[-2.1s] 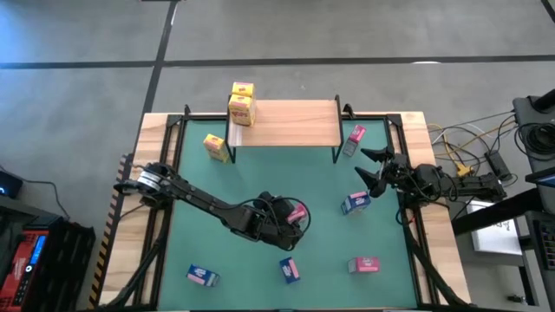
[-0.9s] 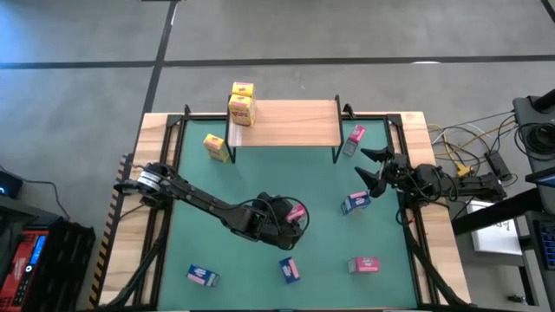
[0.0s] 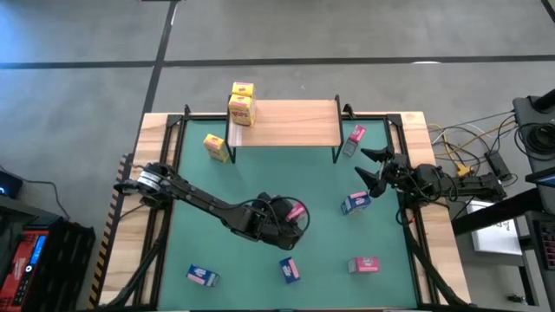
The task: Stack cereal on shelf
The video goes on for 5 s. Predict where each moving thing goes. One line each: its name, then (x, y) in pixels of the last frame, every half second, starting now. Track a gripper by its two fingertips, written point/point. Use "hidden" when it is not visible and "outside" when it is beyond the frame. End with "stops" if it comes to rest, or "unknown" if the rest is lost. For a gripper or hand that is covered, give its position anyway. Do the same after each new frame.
pink cereal box: (296, 215) (296, 214) (296, 214) (297, 213) (301, 205) (303, 187) (302, 165) (297, 148) (291, 137) (284, 129) (279, 114)
robot's left gripper: (290, 206)/(298, 214) (291, 207)/(300, 216) (290, 207)/(298, 216) (292, 208)/(298, 215) (300, 201)/(305, 209) (300, 177)/(305, 186) (297, 156)/(301, 164) (293, 141)/(296, 150) (284, 120)/(286, 129) (278, 116)/(280, 125) (276, 105)/(277, 114)

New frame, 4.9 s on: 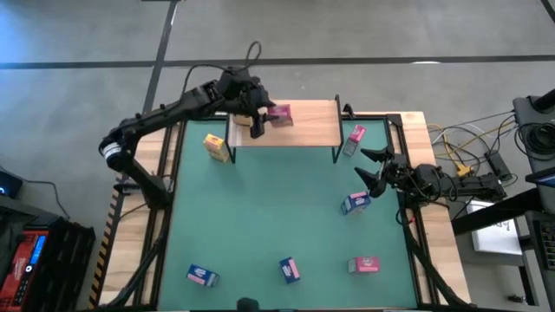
pink cereal box: (279, 115) (276, 107) (276, 104) (277, 102) (277, 100) (277, 99) (278, 98) (278, 98) (278, 97) (277, 100) (277, 102)
robot's left gripper: (277, 108)/(278, 117) (271, 97)/(273, 105) (272, 94)/(274, 102) (273, 92)/(275, 101) stops

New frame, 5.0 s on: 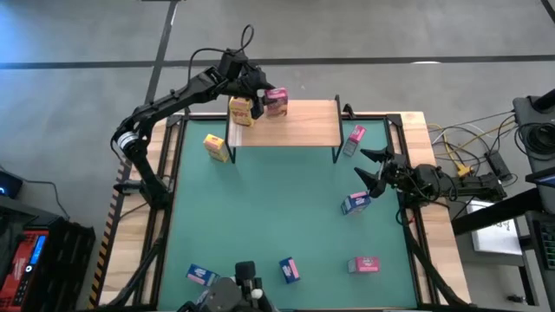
robot's left gripper: (274, 89)/(277, 100) (275, 89)/(277, 99) (276, 83)/(278, 94) (287, 102)/(288, 114) (301, 146)/(301, 159) (283, 167)/(288, 177) (277, 190)/(286, 195) (277, 209)/(287, 214) (246, 237)/(256, 245) (216, 270)/(218, 285) (204, 270)/(201, 285)

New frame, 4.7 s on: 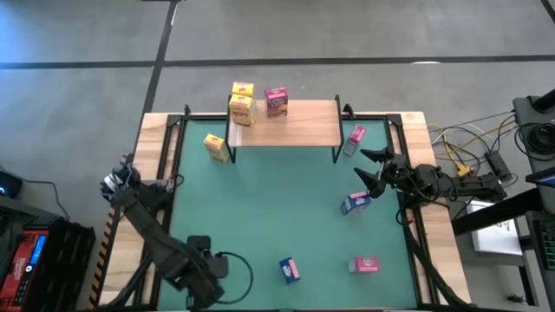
robot's left gripper: (207, 269)/(206, 285) (204, 270)/(200, 286) (205, 265)/(201, 285) (207, 265)/(204, 285) (206, 263)/(204, 279) (217, 256)/(215, 266) (244, 234)/(241, 244) (262, 197)/(259, 206) (274, 173)/(270, 182) (275, 168)/(273, 176) (276, 165)/(277, 177)

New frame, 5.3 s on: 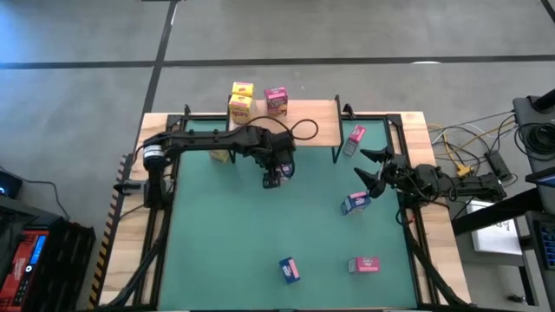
yellow cereal box: (216, 148) (216, 148) (216, 148) (216, 148) (216, 148) (216, 148) (216, 148) (215, 148) (216, 157) (225, 174) (232, 176)
robot's left gripper: (277, 161)/(278, 175) (260, 168)/(263, 182) (235, 184)/(240, 198) (217, 155)/(219, 170) (216, 141)/(217, 156) (217, 135)/(218, 150) (217, 135)/(217, 150) (217, 137)/(217, 151) (214, 150)/(215, 159) (222, 166)/(225, 174) (231, 168)/(235, 175)

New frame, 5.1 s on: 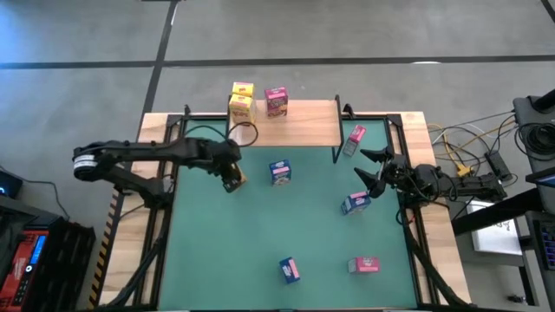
robot's left gripper: (232, 167)/(237, 175) (233, 166)/(241, 175) (223, 156)/(235, 173) (213, 152)/(225, 168) (209, 148)/(218, 164) (209, 151)/(218, 167) (212, 153)/(220, 170) stops
robot's right gripper: (354, 169)/(360, 151) (354, 169)/(360, 151) (354, 169)/(360, 151) (354, 169)/(360, 151) (354, 169)/(360, 151) (354, 169)/(360, 151) (354, 169)/(360, 151) (354, 169)/(360, 151) (354, 168)/(360, 151) (358, 161)/(366, 144) (371, 142)/(386, 131)

